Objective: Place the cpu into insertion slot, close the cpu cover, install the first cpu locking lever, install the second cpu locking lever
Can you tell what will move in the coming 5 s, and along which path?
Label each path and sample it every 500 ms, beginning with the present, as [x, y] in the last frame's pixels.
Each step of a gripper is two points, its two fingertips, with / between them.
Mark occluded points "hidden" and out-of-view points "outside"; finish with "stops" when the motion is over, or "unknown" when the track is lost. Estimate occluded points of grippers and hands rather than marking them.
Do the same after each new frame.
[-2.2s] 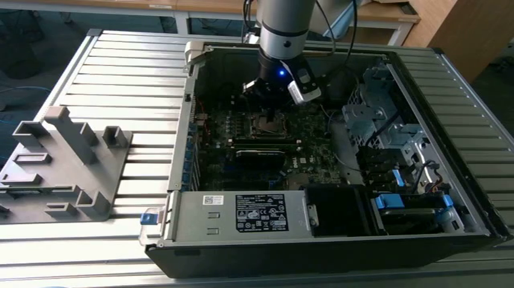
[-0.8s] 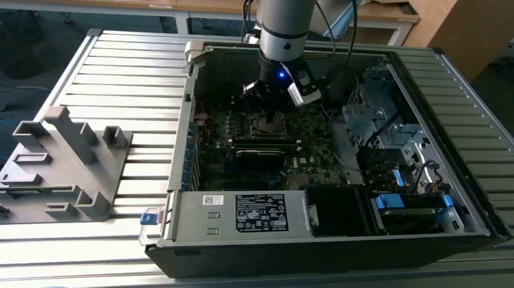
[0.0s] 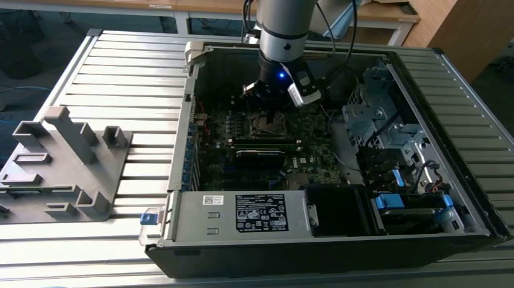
gripper: [272, 122]/[272, 122] [272, 122]/[272, 122] [272, 122]/[272, 122] [272, 121]/[272, 121] [272, 119]/[272, 119] [273, 117]/[272, 117] [273, 114]/[273, 114] [273, 112]/[273, 112] [273, 112]/[273, 112] [269, 113]/[269, 113] [266, 113]/[266, 113]

